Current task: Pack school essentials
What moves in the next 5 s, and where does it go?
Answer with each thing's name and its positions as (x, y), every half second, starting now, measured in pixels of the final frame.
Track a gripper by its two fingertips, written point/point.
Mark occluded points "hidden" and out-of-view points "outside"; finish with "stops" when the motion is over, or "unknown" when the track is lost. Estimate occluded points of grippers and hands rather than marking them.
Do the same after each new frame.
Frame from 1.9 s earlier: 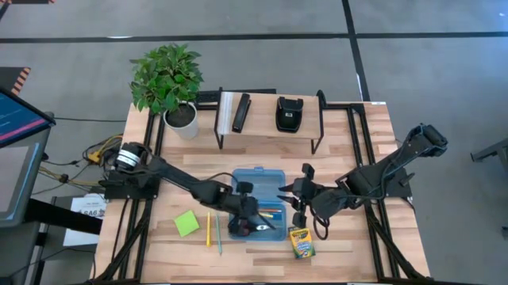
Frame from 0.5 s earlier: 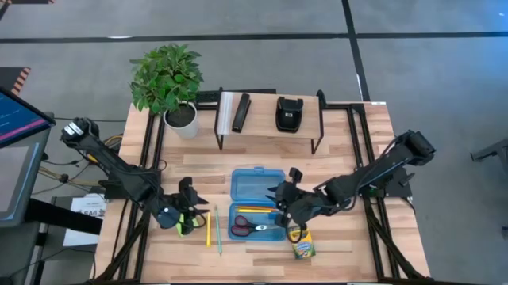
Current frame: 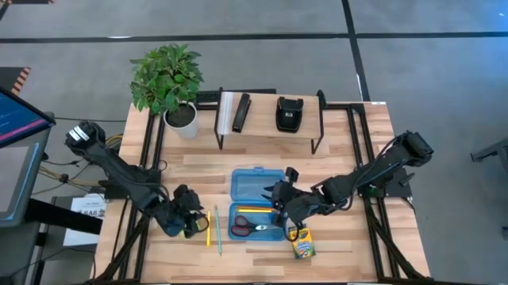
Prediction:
yellow pen: (209, 230) (209, 230) (209, 229) (210, 226) (210, 223) hidden (257, 221) stops
robot's left gripper: (204, 210)/(206, 215) (208, 220)/(211, 225) (210, 220)/(212, 225) (211, 221)/(211, 221) (227, 216)/(227, 216) (254, 216)/(254, 216) (261, 214)/(261, 218) (249, 211)/(249, 219) (224, 225)/(225, 232) (217, 222)/(220, 228) (218, 223)/(221, 229)
robot's right gripper: (262, 195)/(264, 188) (262, 196)/(265, 189) (263, 197)/(265, 190) (263, 197)/(265, 190) (263, 193)/(265, 187) (274, 186)/(276, 179) stops

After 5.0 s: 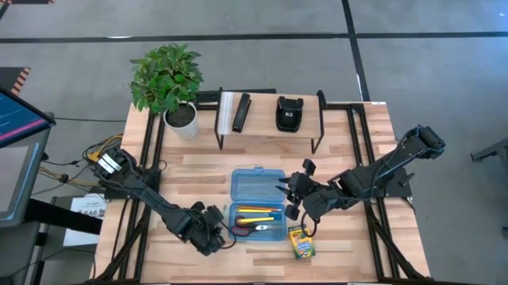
teal pencil: (219, 230) (218, 230) hidden hidden hidden hidden (259, 216) stops
robot's left gripper: (218, 223)/(221, 229) (213, 219)/(216, 223) (214, 220)/(214, 220) (210, 216)/(210, 216) (237, 225)/(237, 225) (255, 227)/(255, 227) (263, 229)/(263, 229) (261, 225)/(261, 233) (242, 212)/(242, 222) (216, 202)/(217, 212) (212, 203)/(213, 212)

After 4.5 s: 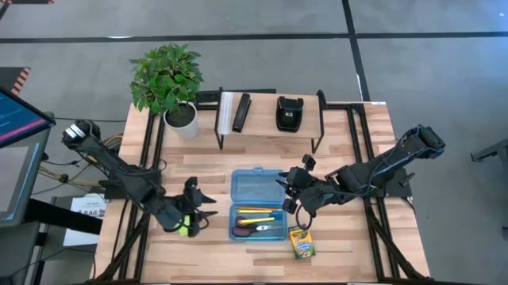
green sticky note pad: (187, 223) (187, 223) (187, 223) (187, 223) (187, 223) (187, 223) (189, 223) (193, 222) (197, 220) stops
robot's left gripper: (216, 202)/(217, 212) (212, 203)/(213, 212) (197, 205)/(199, 214) (188, 203)/(189, 212) (183, 210)/(185, 218) (169, 215)/(172, 223) (170, 225)/(172, 230) (179, 218)/(181, 227) (186, 215)/(188, 225) (187, 220)/(188, 230) (186, 219)/(188, 229)
robot's right gripper: (275, 181)/(279, 174) (270, 182)/(273, 176) (257, 186)/(259, 180) (256, 189)/(258, 183) (249, 193)/(251, 186) (244, 203)/(244, 196) (242, 201)/(243, 194) (241, 200)/(242, 193) (241, 199)/(242, 192) (236, 203)/(237, 196) (222, 212)/(222, 205)

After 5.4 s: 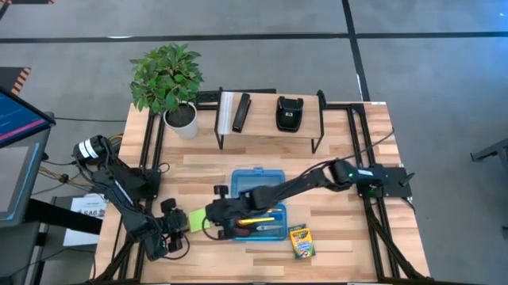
green sticky note pad: (199, 220) (203, 219) (206, 217) (207, 216) stops
robot's left gripper: (189, 218)/(191, 228) (196, 216)/(197, 226) (197, 217)/(199, 227) (204, 218)/(206, 229) (203, 217)/(205, 227) (205, 223)/(205, 225) (206, 226)/(206, 226) (208, 226)/(208, 226) (206, 226)/(206, 226) (200, 225)/(200, 225) (198, 220)/(198, 222)
robot's right gripper: (210, 219)/(209, 212) (216, 218)/(216, 217) (216, 213)/(215, 212) (224, 202)/(224, 201) (227, 214)/(227, 214) (237, 219)/(237, 219) (236, 217)/(236, 217) (236, 217)/(236, 217) (237, 216)/(237, 215) (234, 215)/(234, 214) (220, 214)/(220, 213)

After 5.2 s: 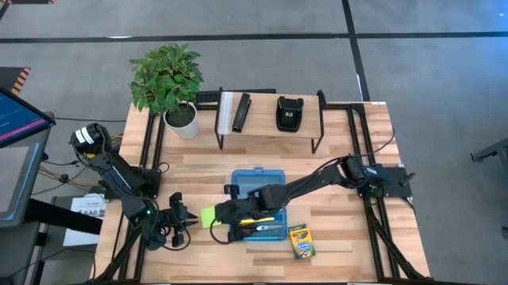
robot's left gripper: (198, 219)/(198, 222) (197, 219)/(197, 223) (194, 221)/(194, 224) (196, 220)/(197, 224) (198, 220)/(199, 223) (198, 219)/(199, 224) (199, 214)/(201, 224) (201, 212)/(202, 222) (202, 211)/(203, 220) (204, 211)/(205, 220) (206, 211)/(207, 221)
robot's right gripper: (219, 216)/(219, 215) (217, 218)/(217, 217) (216, 219)/(216, 219) (216, 218)/(216, 218) (217, 216)/(217, 216) (221, 217)/(221, 217) (224, 212)/(224, 212) (223, 212)/(223, 212) (228, 208)/(228, 208) stops

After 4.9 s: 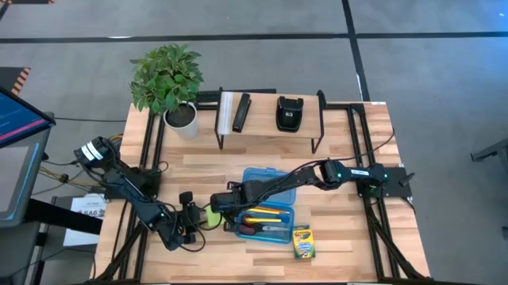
robot's left gripper: (206, 212)/(207, 221) (206, 211)/(207, 220) (206, 211)/(207, 221) (206, 211)/(207, 221) (206, 211)/(205, 220) (208, 210)/(205, 218) (211, 213)/(207, 219) (215, 213)/(211, 217) (215, 213)/(211, 217) (216, 213)/(213, 216) (218, 211)/(217, 214)

